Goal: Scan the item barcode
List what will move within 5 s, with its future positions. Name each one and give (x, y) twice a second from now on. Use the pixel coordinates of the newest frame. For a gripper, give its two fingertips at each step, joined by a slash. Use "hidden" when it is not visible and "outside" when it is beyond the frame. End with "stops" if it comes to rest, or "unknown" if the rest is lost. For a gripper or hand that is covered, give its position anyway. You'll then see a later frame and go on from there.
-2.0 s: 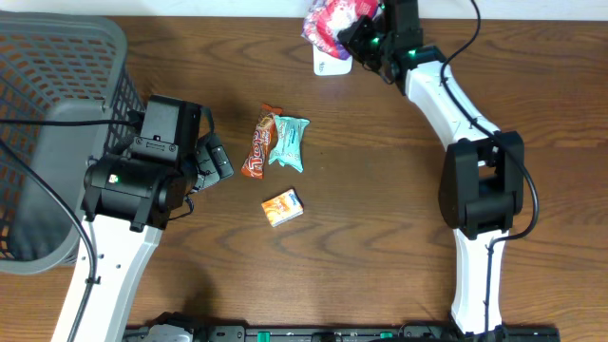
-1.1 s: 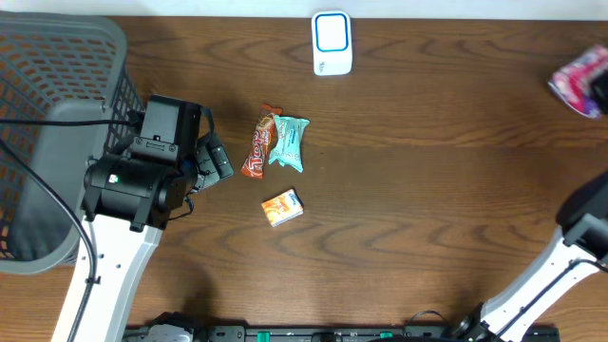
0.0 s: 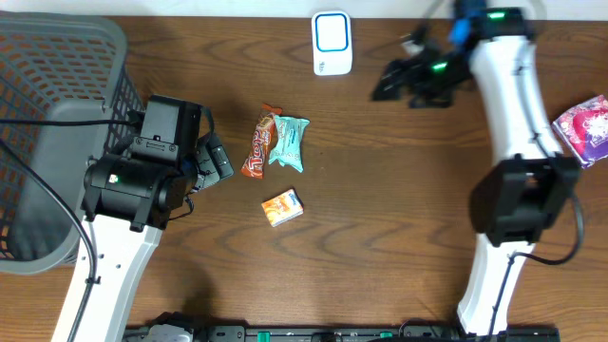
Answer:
teal packet: (288, 142) (288, 142) (288, 142) (288, 142) (288, 142) (288, 142) (288, 143) (286, 145) (283, 143) (281, 135) (282, 120)
right gripper: (410, 105)/(374, 96) (310, 118)/(306, 90) (290, 132)/(282, 102) (290, 141)/(286, 112) (290, 151)/(290, 123) (284, 140)/(283, 112) (285, 143)/(287, 118) (283, 145)/(285, 130) (280, 144)/(282, 136) (279, 137)/(280, 132) (281, 121)/(281, 116)

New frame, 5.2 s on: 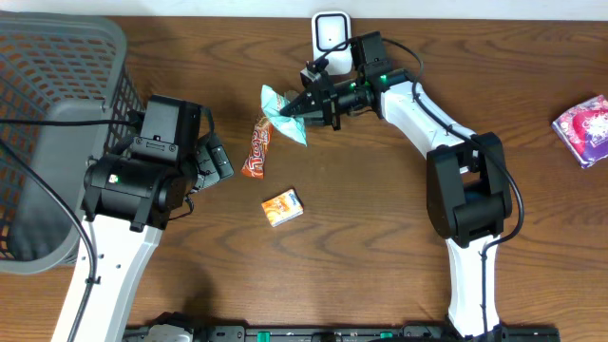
pink and purple pack: (586, 131) (586, 131) (586, 131) (586, 131) (586, 131) (586, 131) (586, 131) (586, 131) (584, 127) (579, 115) (578, 112)
teal packet: (283, 114) (281, 69) (315, 37) (343, 23) (344, 22) (517, 53) (576, 125) (605, 160) (600, 171) (593, 161) (591, 159)
right gripper: (282, 115)/(281, 110) (279, 72)/(278, 66) (310, 48)/(310, 42) (335, 39)/(335, 33) (335, 39)/(335, 33) (515, 56)/(514, 49) (557, 101)/(553, 94) outside outside outside (528, 119)/(500, 81)

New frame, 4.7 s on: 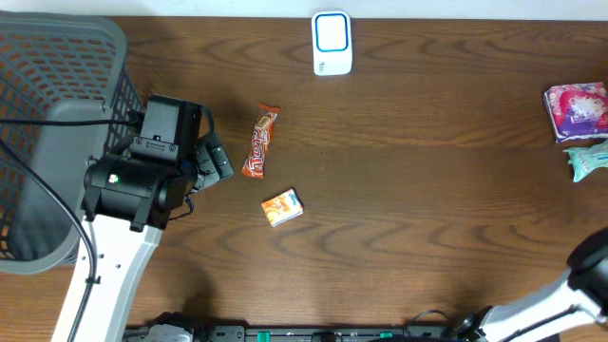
small orange pack: (282, 207) (282, 207) (282, 207) (282, 207) (282, 207) (281, 207) (279, 202) (281, 169) (310, 121) (314, 121) (343, 104)
right gripper: outside (528, 119)/(500, 81) (386, 148)/(349, 132) (334, 196)/(304, 179) (302, 227)/(276, 211) (293, 223)/(275, 206) (288, 208)/(278, 197) (289, 173)/(288, 166) (315, 125)/(315, 121) (319, 125)/(319, 121) (347, 109)/(347, 103)

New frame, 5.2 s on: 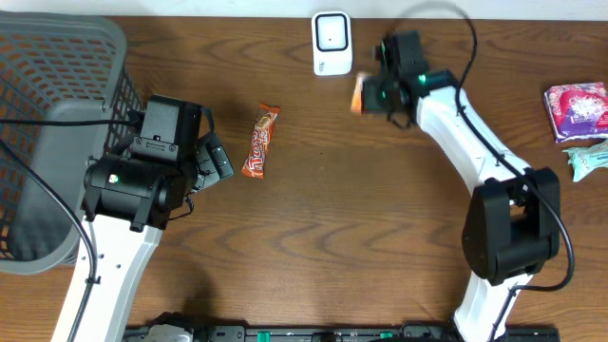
small orange pack: (362, 93) (355, 10) (388, 10) (420, 11) hidden (536, 118) stops
red-orange candy bar: (260, 141) (260, 141) (260, 141) (260, 141) (260, 141) (260, 141) (260, 141) (260, 141) (260, 141) (262, 139) (273, 132)
right gripper: (364, 99)/(364, 91) (355, 18)/(355, 11) (385, 17)/(384, 11) (415, 16)/(413, 10) outside (532, 113)/(523, 108) (508, 81)/(477, 74) (363, 95)/(335, 87) (274, 132)/(256, 125) (267, 154)/(246, 151) (274, 140)/(268, 134)

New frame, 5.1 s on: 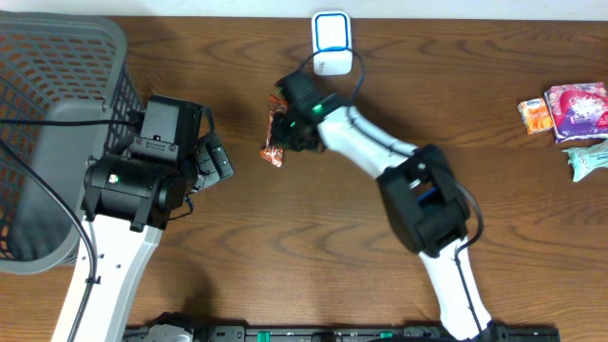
red-orange candy bar: (275, 130) (288, 115) (285, 109) (279, 71) (300, 30) (346, 50) (376, 92) (383, 94) (383, 96) (381, 114) (379, 126)
right gripper: (275, 137)/(273, 130) (294, 114)/(292, 109) (291, 108)/(290, 103) (282, 71)/(281, 66) (303, 31)/(302, 26) (332, 19)/(332, 13) (361, 44)/(356, 37) (386, 77)/(371, 70) (387, 102)/(375, 97) (383, 116)/(376, 113) (395, 120)/(370, 117)

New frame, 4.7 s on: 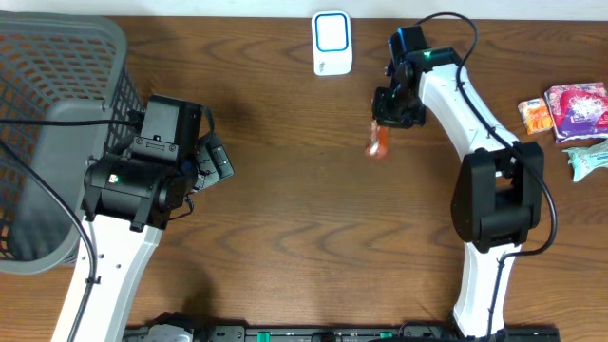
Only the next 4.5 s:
red-orange candy bar: (379, 125) (379, 126) (379, 126) (379, 126) (379, 126) (379, 127) (364, 123) (363, 135) (366, 151) (367, 154)
right gripper: (383, 121)/(375, 118) (404, 120)/(367, 116) (395, 115)/(371, 110) (386, 110)/(374, 104) (372, 137)/(350, 136) (375, 143)/(353, 144) (365, 138)/(353, 137) (386, 149)/(374, 142) (417, 163)/(401, 152) (417, 138)/(395, 130)

